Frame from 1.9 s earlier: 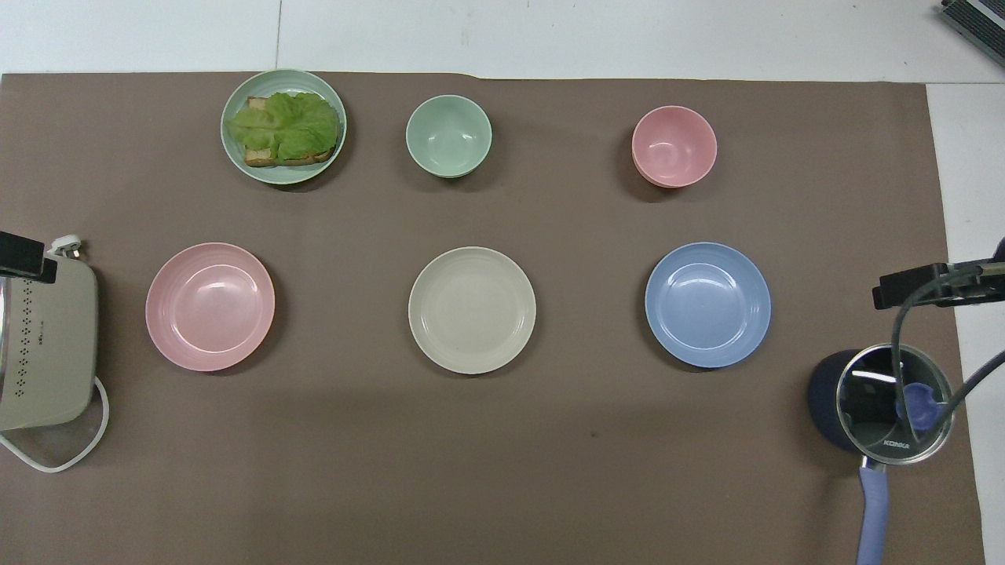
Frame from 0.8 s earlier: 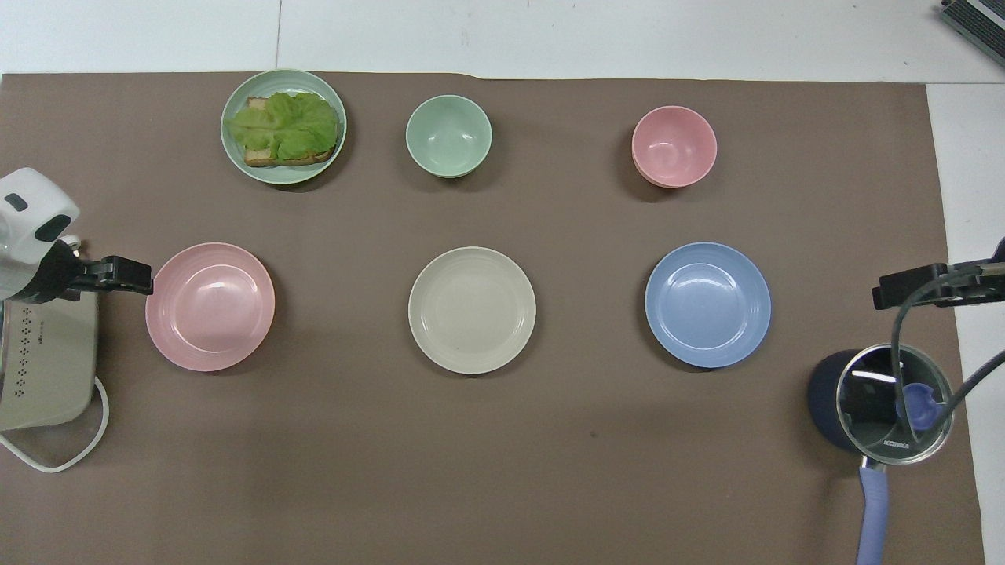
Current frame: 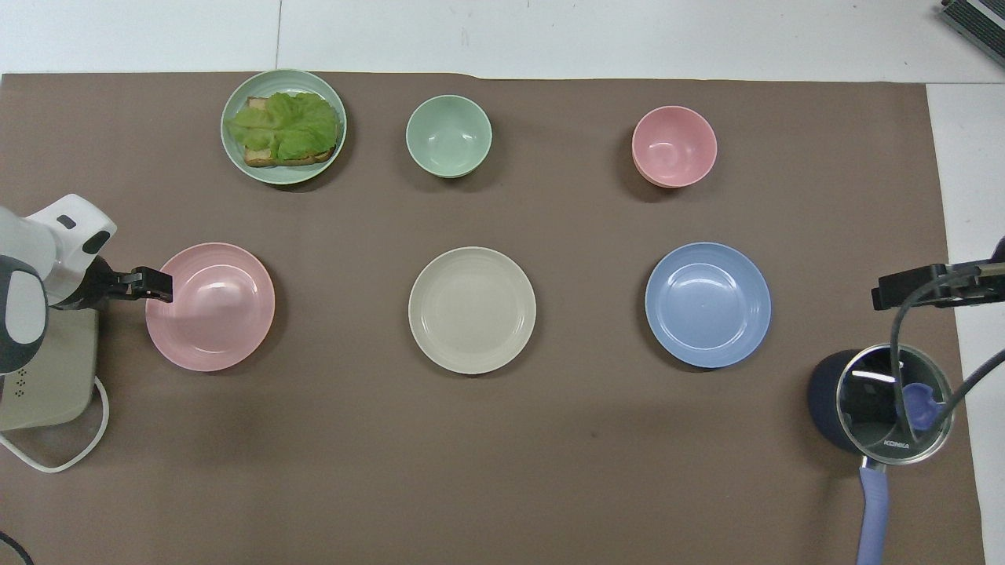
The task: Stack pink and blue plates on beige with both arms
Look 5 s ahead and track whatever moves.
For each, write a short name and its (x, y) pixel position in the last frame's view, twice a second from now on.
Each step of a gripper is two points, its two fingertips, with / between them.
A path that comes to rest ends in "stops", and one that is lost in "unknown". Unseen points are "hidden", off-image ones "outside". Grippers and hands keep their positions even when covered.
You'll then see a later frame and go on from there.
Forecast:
pink plate: (210, 306) (210, 306) (216, 305) (224, 297) (361, 285) (405, 291) (457, 309) (472, 312) stops
robot's left gripper: (172, 298)/(114, 307) (172, 313)/(139, 320) (158, 318)/(155, 319) (168, 302)/(166, 303) (295, 297)/(293, 298) (380, 309)/(377, 310) (411, 325)/(408, 326) (418, 325)/(396, 332) (407, 300)/(350, 314) (261, 254)/(194, 267) (164, 238)/(87, 247)

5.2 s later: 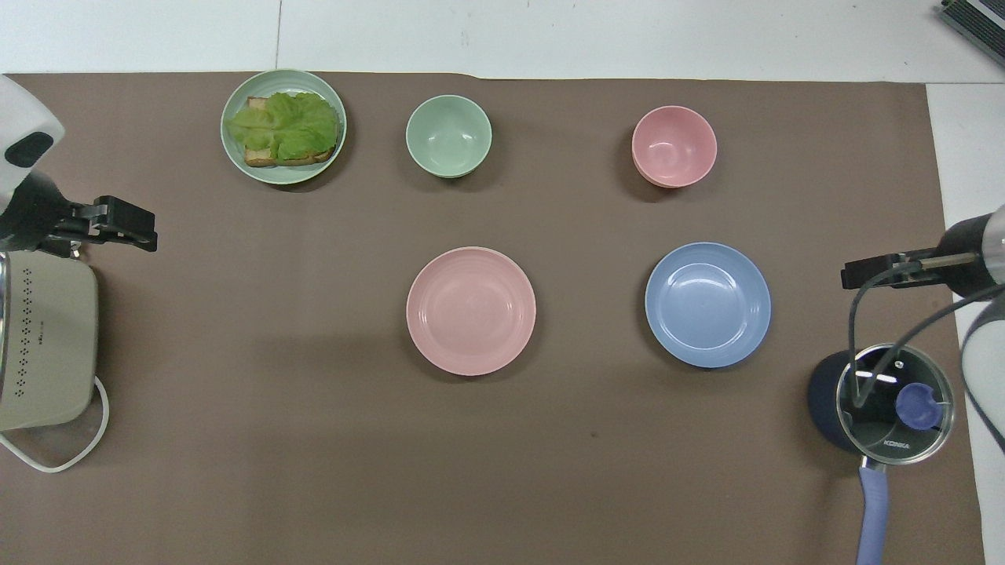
blue plate: (708, 304) (708, 304) (708, 304) (708, 304) (707, 289) (721, 273) (686, 280) (609, 299) (540, 305) (486, 310) (478, 312)
robot's right gripper: (935, 273)/(855, 279) (839, 248)/(777, 258) (807, 263)/(755, 269) (784, 274)/(749, 278) (765, 275)/(762, 275) (796, 254)/(793, 254) (806, 280)/(803, 281) (656, 299)/(652, 299) (582, 307)/(579, 306) (554, 307)/(551, 307) (545, 309)/(542, 309)

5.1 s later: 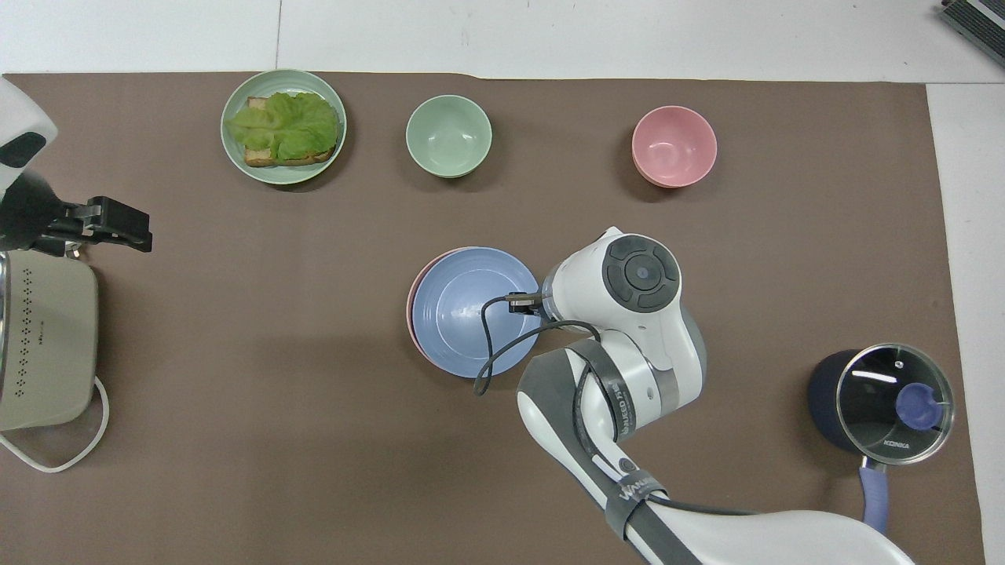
robot's right gripper: (545, 309)/(542, 309) (564, 303)/(524, 302) (652, 250)/(590, 248) (783, 241)/(713, 236) (887, 257)/(812, 251) (965, 265)/(878, 260) outside/(913, 269) (993, 285)/(899, 280) stops

